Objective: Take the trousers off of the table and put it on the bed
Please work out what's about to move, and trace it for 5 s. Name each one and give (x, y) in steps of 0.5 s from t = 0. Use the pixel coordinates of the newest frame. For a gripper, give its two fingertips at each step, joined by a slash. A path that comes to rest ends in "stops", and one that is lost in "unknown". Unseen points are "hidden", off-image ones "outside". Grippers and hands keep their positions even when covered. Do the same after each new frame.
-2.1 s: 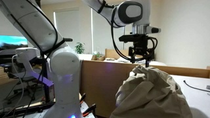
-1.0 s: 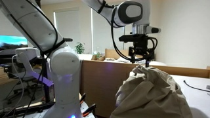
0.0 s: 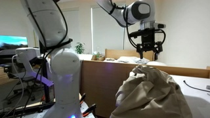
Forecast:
beige trousers: (151, 97) (151, 97) (151, 97) (151, 97) (151, 97) (151, 97) (151, 98) (151, 98) (150, 96) (148, 93) (148, 91)
gripper: (155, 60)/(142, 59) (154, 64)/(142, 63) (152, 67)/(144, 67) (148, 67)/(143, 69) (145, 68)/(143, 70) (145, 70)/(143, 73) (145, 73)/(143, 75) (146, 74)/(145, 75) (146, 71)/(145, 71) (140, 61)/(139, 61) (139, 59)/(138, 59)

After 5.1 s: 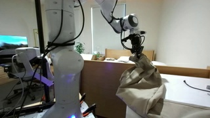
beige trousers: (148, 91) (148, 88) (148, 87) (148, 86) (148, 85) (143, 78) (138, 73) (136, 68) (135, 61) (132, 53) (129, 51)
gripper: (138, 59)/(137, 59) (137, 55)/(136, 56) (137, 54)/(136, 55) (137, 54)/(136, 55) (136, 53)/(135, 53) (132, 46)/(131, 47) (128, 38)/(127, 38) (128, 31)/(127, 32) (128, 19)/(127, 20) (124, 7)/(124, 8) (124, 2)/(123, 4)

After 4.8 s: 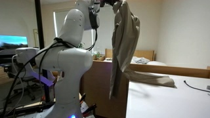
beige trousers: (129, 49) (130, 53) (130, 56) (130, 60) (130, 64) (129, 68) (129, 69) (129, 69) (129, 70) (131, 74) (131, 75)
gripper: (123, 3)/(123, 4) (125, 6)/(125, 7) (127, 13)/(127, 14) (125, 26)/(124, 27) (125, 35)/(124, 36) (125, 39)/(125, 40) (126, 38)/(125, 39) (126, 40)/(126, 41) (125, 43)/(124, 43) (125, 43)/(122, 44) (127, 42)/(121, 43)

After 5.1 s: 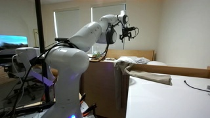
gripper: (129, 41)/(123, 43) (139, 36)/(132, 40) (146, 36)/(137, 39) (143, 36)/(134, 39) (137, 37)/(130, 39) (131, 38)/(126, 39) (128, 37)/(123, 39) (130, 40)/(126, 42) (131, 33)/(128, 37) (126, 18)/(126, 24) (123, 16)/(124, 22)

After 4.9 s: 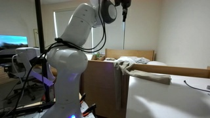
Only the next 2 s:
gripper: (124, 15)/(124, 22) (121, 18)/(123, 22) (124, 25)/(126, 29) (126, 33)/(129, 37) (131, 39)/(134, 41)

